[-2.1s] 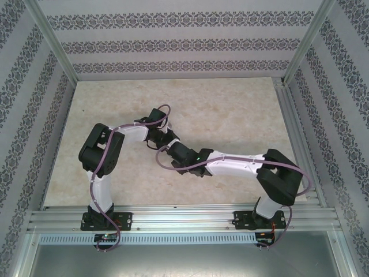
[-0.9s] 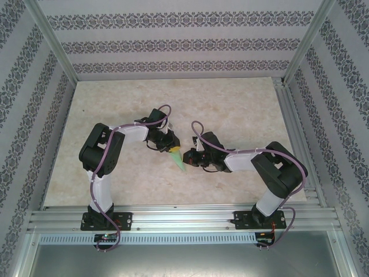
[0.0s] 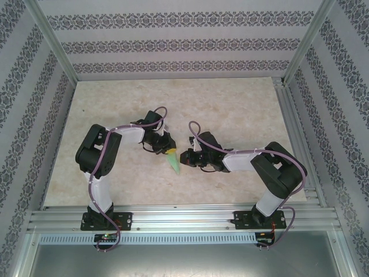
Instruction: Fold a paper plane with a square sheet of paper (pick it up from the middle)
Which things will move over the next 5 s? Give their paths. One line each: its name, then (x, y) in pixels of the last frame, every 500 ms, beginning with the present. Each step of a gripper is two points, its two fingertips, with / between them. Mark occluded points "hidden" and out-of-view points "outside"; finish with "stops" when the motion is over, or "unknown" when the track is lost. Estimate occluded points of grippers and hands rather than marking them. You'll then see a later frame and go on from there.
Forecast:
robot's left gripper: (174, 151)/(176, 150) (174, 151)/(176, 150) (173, 151)/(175, 149) (170, 147)/(175, 143) (170, 153)/(173, 151) (167, 158)/(169, 156) stops
robot's right gripper: (179, 161)/(179, 161) (175, 164)/(175, 164) (172, 166)/(172, 166) (171, 166)/(171, 166) (171, 165)/(171, 165) (170, 162)/(172, 163) (173, 166)/(173, 166) (169, 165)/(170, 165) (168, 166)/(168, 166) (166, 167)/(166, 167) (165, 171)/(165, 171)

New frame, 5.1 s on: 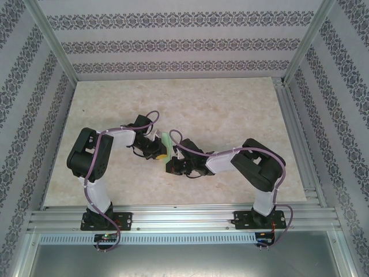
green paper plane: (167, 149) (167, 149) (167, 149) (167, 149) (168, 149) (169, 149) (178, 146) (206, 131) (209, 128) stops
robot's left gripper: (165, 157)/(167, 156) (165, 156)/(167, 155) (165, 156)/(168, 154) (160, 128)/(169, 123) (134, 141)/(144, 132) (134, 141)/(144, 132) (135, 143)/(144, 133) (142, 139)/(152, 130) (140, 135)/(152, 127) (105, 124)/(126, 118) (110, 129)/(130, 130)
robot's right gripper: (165, 171)/(165, 171) (168, 165)/(168, 165) (169, 167)/(169, 167) (175, 152)/(178, 152) (162, 154)/(172, 152) (168, 159)/(175, 157) (177, 158)/(177, 158) (212, 136)/(212, 136) (207, 129)/(214, 129) (249, 124)/(270, 129) (249, 126)/(270, 130)

